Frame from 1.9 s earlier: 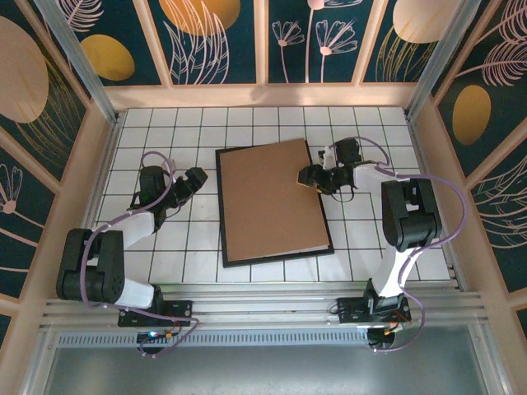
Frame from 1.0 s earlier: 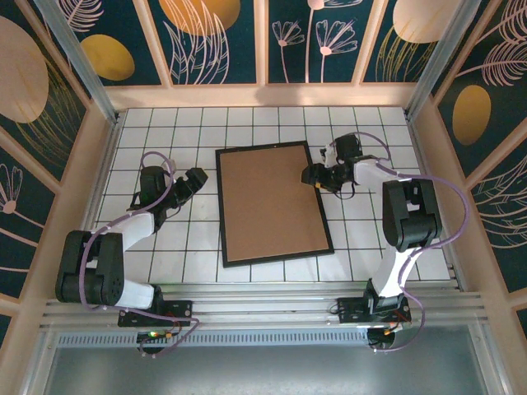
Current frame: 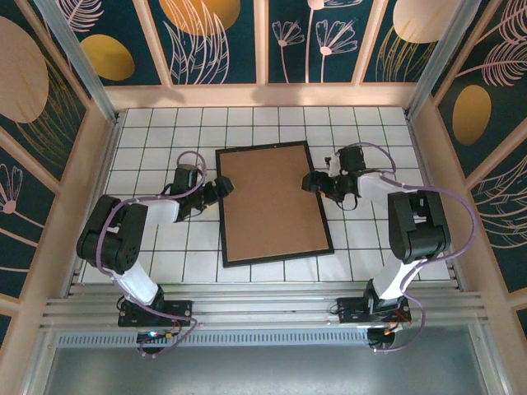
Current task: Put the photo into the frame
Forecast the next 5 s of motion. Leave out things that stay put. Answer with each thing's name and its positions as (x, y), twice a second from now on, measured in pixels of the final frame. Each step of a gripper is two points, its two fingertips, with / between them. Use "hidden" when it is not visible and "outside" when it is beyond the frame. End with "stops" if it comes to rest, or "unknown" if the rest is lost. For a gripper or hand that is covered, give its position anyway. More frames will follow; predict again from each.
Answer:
robot's left gripper: (215, 196)/(231, 186) (210, 190)/(225, 183) (212, 188)/(221, 185) (215, 186)/(222, 184) (215, 182)/(220, 181) (209, 178)/(221, 175) (208, 182)/(224, 176) stops
robot's right gripper: (303, 187)/(321, 193) (292, 192)/(309, 197) (295, 186)/(311, 191) (296, 188)/(313, 193) (285, 210)/(303, 205) (282, 217)/(299, 203) (297, 227)/(322, 223) (306, 248)/(329, 249) (310, 252)/(331, 253) (310, 247)/(331, 249) (311, 240)/(332, 243)

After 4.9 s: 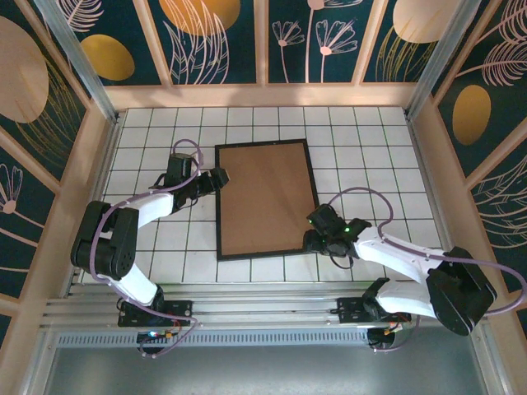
robot's right gripper: (310, 243)/(330, 246) (311, 196)/(330, 202) (305, 184)/(321, 189) (301, 190)/(316, 194) (305, 184)/(322, 187) (316, 165)/(328, 169) (314, 162)/(322, 164) (313, 156)/(319, 158) (312, 156)/(317, 158) stops

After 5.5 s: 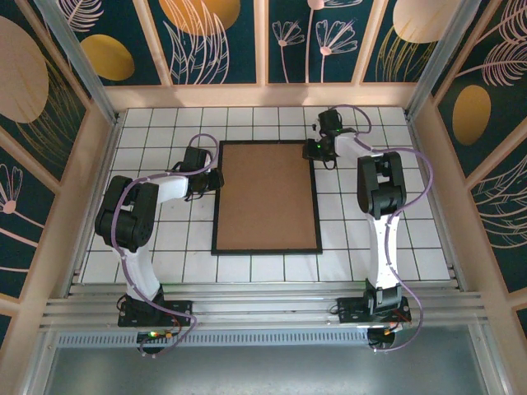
robot's right gripper: (305, 155)/(314, 156) (303, 154)/(315, 155) (317, 152)/(327, 155) (314, 173)/(322, 175) (311, 177)/(318, 179) (308, 177)/(316, 178) (306, 178)/(316, 178) (316, 188)/(326, 190) (317, 209)/(325, 211) (314, 210)/(322, 212) (312, 211)/(320, 212)

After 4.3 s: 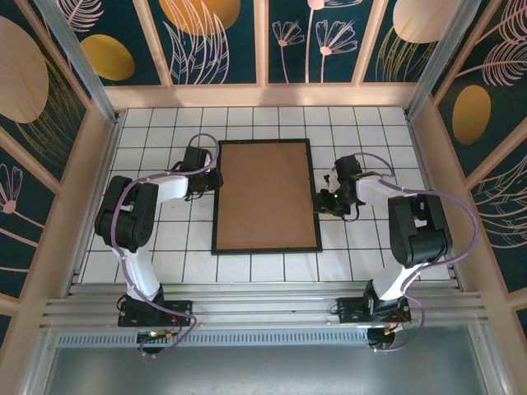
robot's left gripper: (215, 181)/(220, 180) (215, 181)/(220, 180) (215, 181)/(220, 180) (215, 181)/(220, 180) (215, 181)/(220, 180) (215, 181)/(221, 180) (209, 174)/(217, 172) (213, 164)/(218, 163) (213, 159)/(218, 158) (216, 158)/(221, 156) (216, 158)/(223, 157)
robot's right gripper: (315, 210)/(323, 212) (313, 210)/(321, 212) (309, 212)/(319, 212) (308, 197)/(321, 199) (307, 185)/(317, 187) (310, 188)/(315, 189) stops

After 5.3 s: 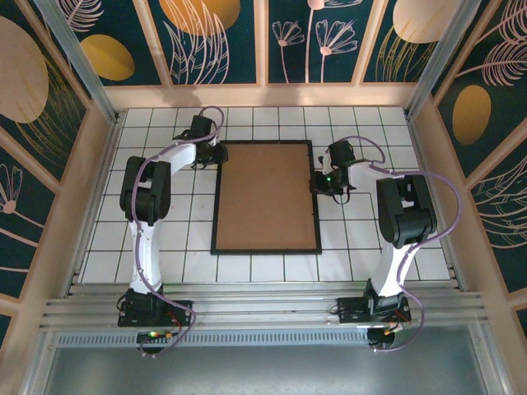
robot's left gripper: (217, 159)/(225, 158) (214, 158)/(224, 157) (204, 168)/(214, 165) (210, 186)/(218, 184) (213, 186)/(221, 184) (215, 187)/(224, 185) (205, 190)/(217, 188) (207, 214)/(215, 212) (208, 221)/(216, 220) (212, 224)/(220, 222) (212, 224)/(223, 222)

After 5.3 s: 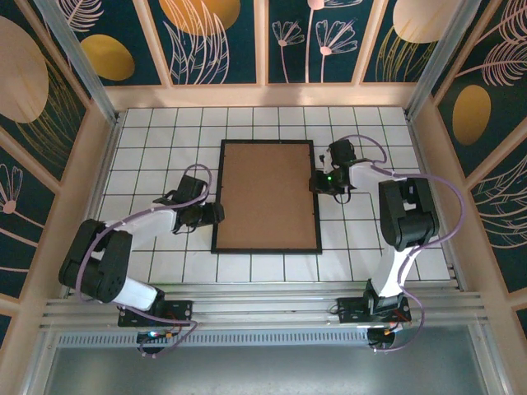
black picture frame: (267, 197) (267, 197) (270, 194) (270, 194) (268, 197) (268, 197) (267, 199) (267, 204) (267, 209) stops
brown backing board: (267, 197) (267, 197) (270, 194) (270, 194) (268, 197) (268, 197) (267, 199) (267, 204) (267, 209) stops
robot's left gripper: (207, 217)/(220, 214) (205, 202)/(222, 196) (219, 206)/(233, 202) (241, 226)/(256, 229) (192, 175)/(217, 169) (202, 170)/(225, 167) (207, 174)/(224, 172) (198, 213)/(205, 211) stops
robot's right gripper: (311, 188)/(319, 189) (308, 173)/(323, 177) (300, 170)/(314, 174) (262, 151)/(276, 152) (315, 176)/(338, 180) (324, 198)/(345, 205) (319, 196)/(338, 203) (315, 183)/(332, 189) (326, 187)/(339, 190) (332, 186)/(340, 189) (330, 190)/(337, 192)

